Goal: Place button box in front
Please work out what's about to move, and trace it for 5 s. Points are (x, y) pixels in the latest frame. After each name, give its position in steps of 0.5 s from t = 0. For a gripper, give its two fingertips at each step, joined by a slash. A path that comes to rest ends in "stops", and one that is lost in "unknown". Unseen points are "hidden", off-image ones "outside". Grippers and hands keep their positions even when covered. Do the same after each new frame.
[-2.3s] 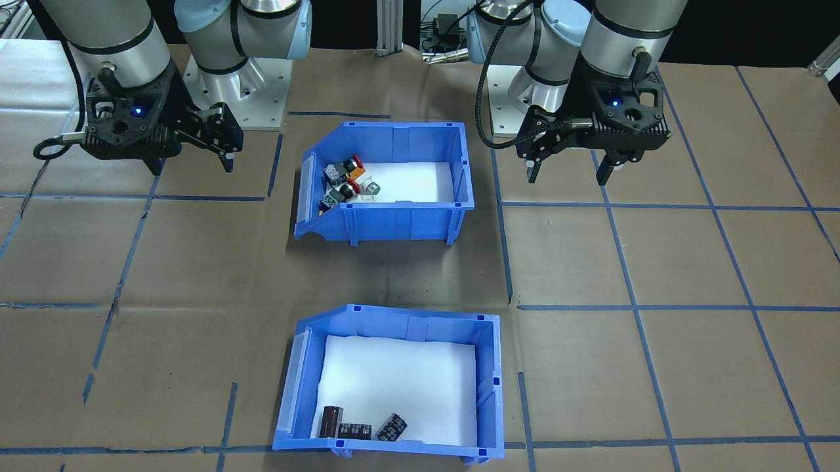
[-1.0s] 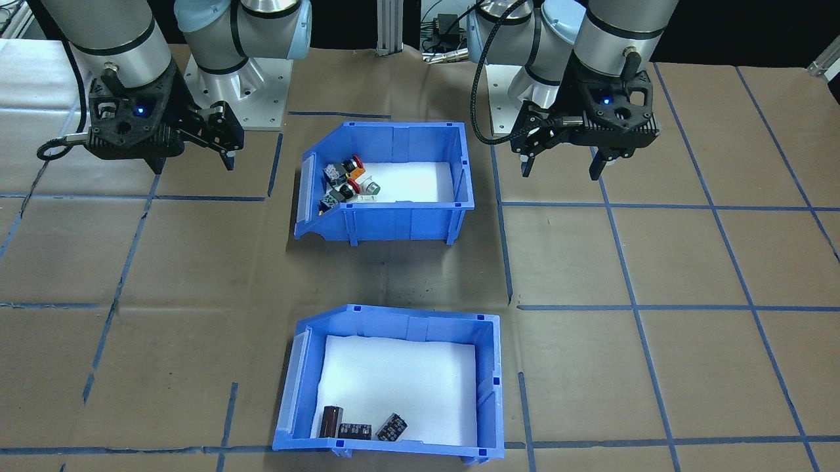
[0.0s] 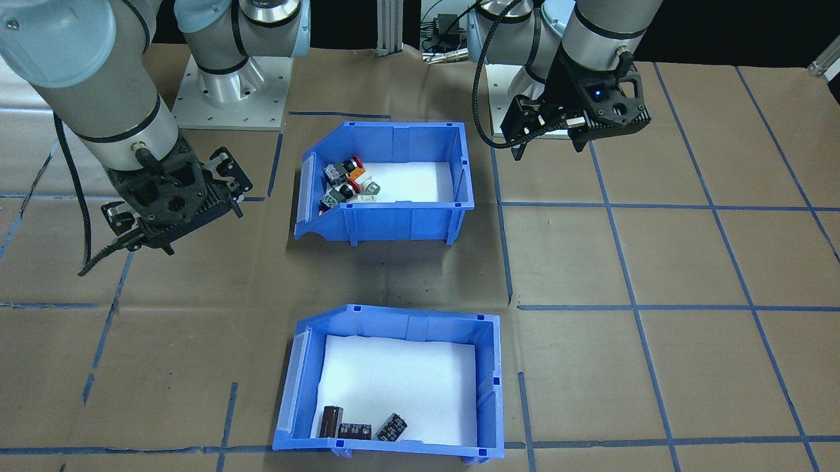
blue bin with colourful buttons: (387, 185) (387, 185) (387, 185) (387, 185) (387, 185) (387, 185) (387, 188) (386, 193) (385, 199) (383, 230) (382, 260)
blue bin with black parts: (392, 383) (392, 383) (392, 383) (392, 384) (392, 385) (391, 386) (339, 392) (239, 402) (143, 410) (114, 372) (84, 334)
left gripper: (171, 254)/(240, 216) (267, 289)/(311, 255) (364, 324)/(383, 294) (411, 343)/(416, 318) (413, 348)/(417, 328) (415, 352)/(417, 338) (359, 358)/(361, 347) (249, 365)/(252, 355) (142, 370)/(146, 360) (103, 328)/(108, 318) (64, 286)/(69, 277)
right gripper: (516, 160)/(580, 151) (495, 145)/(543, 131) (473, 130)/(506, 111) (456, 128)/(477, 108) (441, 136)/(456, 119) (427, 144)/(434, 130) (418, 151)/(421, 139) (414, 157)/(417, 147) (409, 164)/(412, 156) (401, 187)/(402, 179) (393, 211)/(392, 202)

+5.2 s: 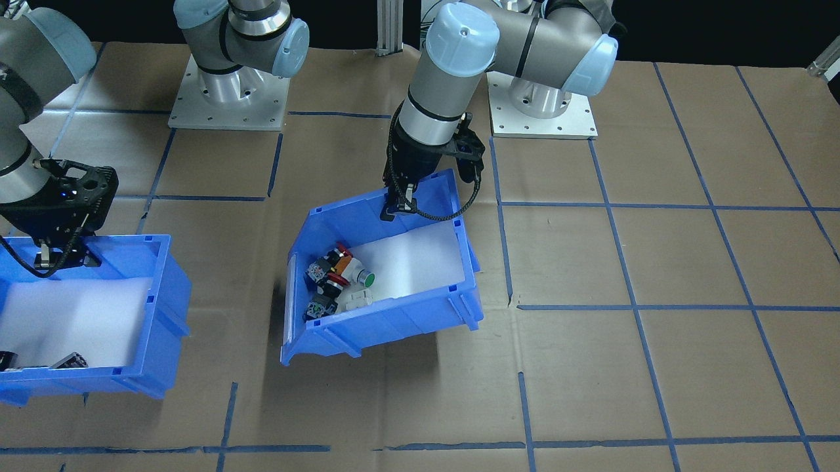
blue bin with colourful buttons: (382, 273) (366, 320) (352, 364) (354, 368) (356, 373) stops
blue bin with black parts: (72, 319) (78, 319) (83, 319) (83, 319) (84, 319) (84, 319) (84, 319) (92, 308) (112, 282) (132, 257) (160, 236)
left gripper: (47, 269)/(52, 260) (54, 269)/(59, 260) (60, 269)/(66, 260) (61, 269)/(66, 260) (61, 269)/(67, 260) (62, 269)/(67, 260) (62, 269)/(67, 260) (71, 259)/(76, 250) (94, 236)/(99, 227) (117, 212)/(121, 204) (149, 192)/(153, 184)
right gripper: (390, 220)/(388, 211) (386, 267)/(383, 258) (383, 311)/(378, 302) (386, 318)/(381, 308) (389, 324)/(384, 314) (391, 330)/(387, 318) (384, 330)/(380, 294) (394, 297)/(401, 252) (428, 216)/(459, 183) (462, 135)/(517, 114) (487, 112)/(548, 103)

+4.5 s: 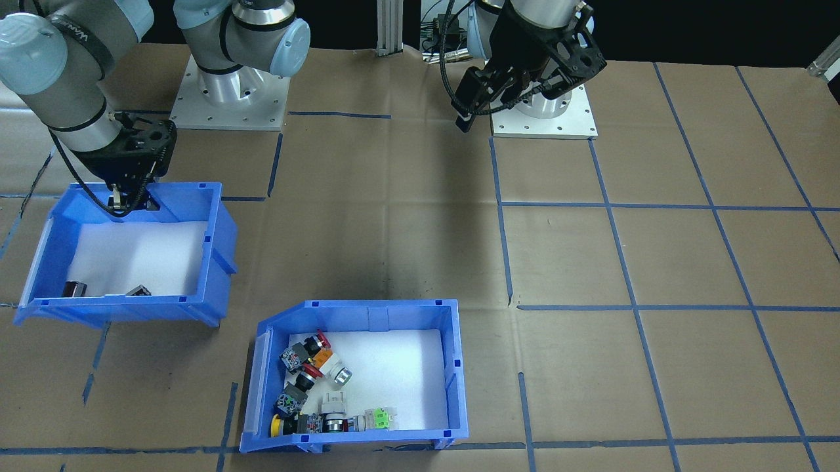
blue bin with black parts: (133, 256) (161, 235) (192, 216) (241, 210) (291, 205) (338, 199) (342, 201) stops
left gripper: (118, 211)/(122, 203) (151, 191)/(154, 183) (186, 173)/(188, 165) (243, 168)/(245, 160) (301, 164)/(302, 156) (355, 160)/(355, 152) (358, 167)/(358, 154) (356, 173)/(359, 154) (321, 185)/(343, 152) (262, 188)/(305, 158) (179, 184)/(245, 171)
right gripper: (463, 131)/(520, 110) (489, 111)/(549, 103) (513, 94)/(577, 96) (522, 100)/(587, 103) (532, 106)/(596, 109) (541, 111)/(605, 115) (541, 111)/(604, 115) (541, 112)/(604, 115) (541, 112)/(604, 116) (541, 115)/(605, 120) (542, 120)/(607, 128)

